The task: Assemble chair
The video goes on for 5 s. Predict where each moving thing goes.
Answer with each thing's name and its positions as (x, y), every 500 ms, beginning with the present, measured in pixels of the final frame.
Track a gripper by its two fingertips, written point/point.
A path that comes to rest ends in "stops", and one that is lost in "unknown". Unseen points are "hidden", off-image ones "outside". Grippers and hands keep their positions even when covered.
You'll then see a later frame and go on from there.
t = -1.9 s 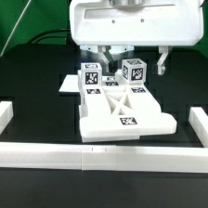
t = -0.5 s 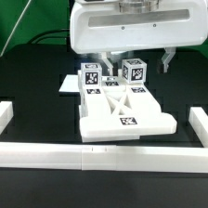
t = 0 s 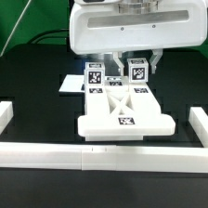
white chair assembly: (122, 106) (122, 106) (121, 107) (119, 106) (113, 105) (113, 105) (113, 105) (113, 105) (113, 105) (111, 105) (109, 104)
gripper: (129, 74)/(145, 73) (129, 74)/(145, 75) (131, 73)/(145, 76) (135, 73)/(144, 78) (138, 73)/(144, 79) (130, 71)/(152, 83) (123, 72)/(159, 79) (124, 75)/(164, 77) (129, 76)/(157, 76) (130, 76)/(146, 77) (133, 77)/(148, 79)

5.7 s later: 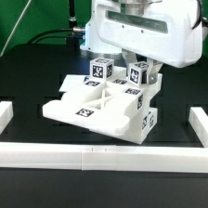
white cube chair nut: (140, 73) (144, 73) (148, 74) (149, 74) stops
white chair assembly: (107, 103) (110, 103) (115, 103) (116, 103) (116, 103) (116, 103) (116, 103) (116, 103) (116, 103) (117, 103) (118, 103)
gripper: (137, 76)/(147, 81) (142, 76)/(148, 82) (149, 76)/(149, 82) (148, 73)/(150, 86) (140, 73)/(158, 86) (135, 74)/(168, 83) (131, 77)/(170, 80) (129, 80)/(170, 79) (140, 79)/(157, 79) (141, 79)/(157, 81) (143, 79)/(157, 83)

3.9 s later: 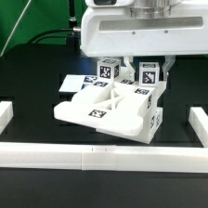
white cube chair nut: (149, 74) (150, 75) (150, 75) (150, 76) (154, 76) (159, 77) (165, 78) stops
white chair assembly: (116, 103) (117, 103) (118, 103) (119, 103) (122, 103) (127, 103) (134, 102) stops
gripper: (140, 79)/(158, 79) (140, 79)/(156, 81) (142, 79)/(157, 82) (145, 78)/(156, 83) (148, 78)/(156, 84) (156, 78)/(158, 85) (165, 80)/(163, 86) (161, 74)/(168, 90) (155, 73)/(177, 87) (151, 76)/(186, 85) (158, 79)/(175, 82)

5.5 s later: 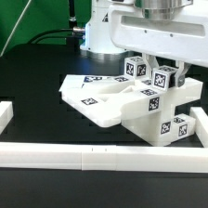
white cube chair nut: (164, 78) (166, 78) (170, 79) (175, 80) (177, 81) (178, 81) (178, 81) (178, 81) (178, 81) (176, 81) (176, 82)
white chair assembly: (134, 102) (138, 102) (139, 103) (141, 106) (142, 107) (144, 107) (144, 107) (144, 107) (144, 107) (141, 108) (141, 108)
gripper: (160, 80)/(174, 83) (164, 80)/(174, 86) (168, 81)/(173, 87) (180, 83)/(178, 88) (181, 80)/(177, 92) (173, 80)/(185, 93) (169, 79)/(199, 91) (162, 82)/(202, 89) (154, 85)/(197, 87) (160, 86)/(187, 87) (165, 85)/(183, 88)

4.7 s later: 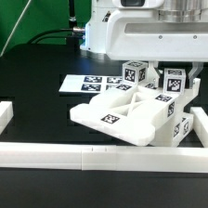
white cube chair nut: (175, 82) (177, 82) (179, 82) (181, 83) (187, 84) (191, 84) stops
white chair assembly: (140, 108) (142, 109) (145, 109) (147, 110) (153, 112) (157, 114) (158, 113) (158, 113) (158, 113) (158, 113) (156, 112)
gripper: (165, 86)/(183, 87) (168, 85)/(185, 88) (174, 86)/(188, 91) (178, 86)/(187, 92) (188, 86)/(191, 92) (191, 84)/(193, 97) (184, 84)/(201, 97) (178, 83)/outside (172, 84)/outside (169, 88)/outside (180, 89)/(200, 89)

